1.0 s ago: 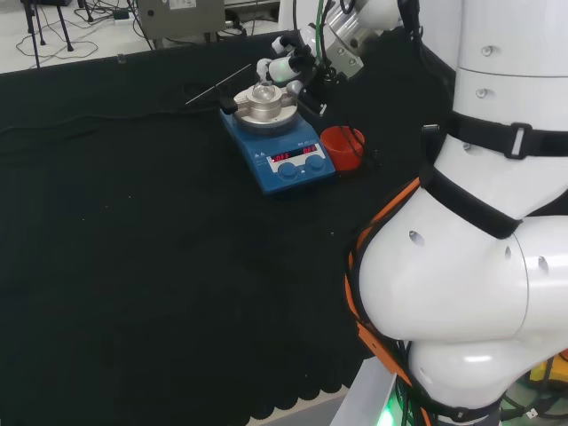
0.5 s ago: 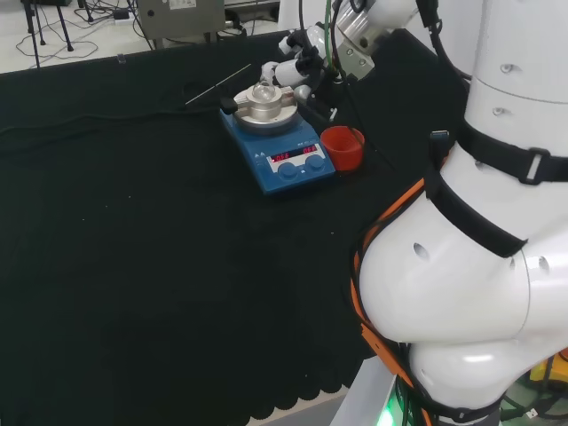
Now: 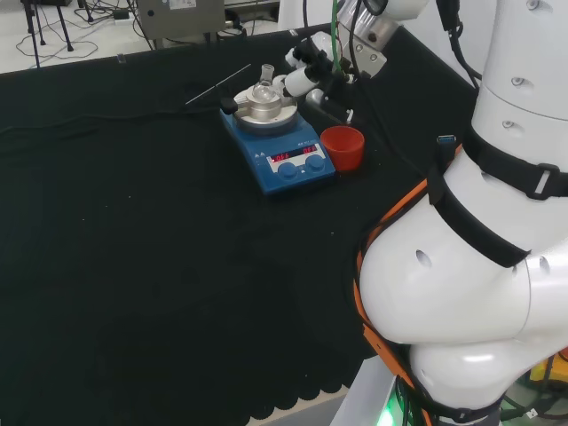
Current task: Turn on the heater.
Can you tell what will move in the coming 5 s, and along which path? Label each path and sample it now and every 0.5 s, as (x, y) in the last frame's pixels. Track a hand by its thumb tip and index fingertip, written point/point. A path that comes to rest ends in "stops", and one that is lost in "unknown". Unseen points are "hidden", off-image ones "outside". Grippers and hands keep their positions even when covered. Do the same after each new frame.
white robot hand: (290, 59)/(279, 86) (295, 73)/(288, 106) (299, 95)/(296, 128) (299, 112)/(302, 141) (296, 127)/(303, 150) (292, 138)/(301, 158) (288, 149)/(298, 166) (288, 151)/(298, 167) (290, 155)/(301, 169) stops

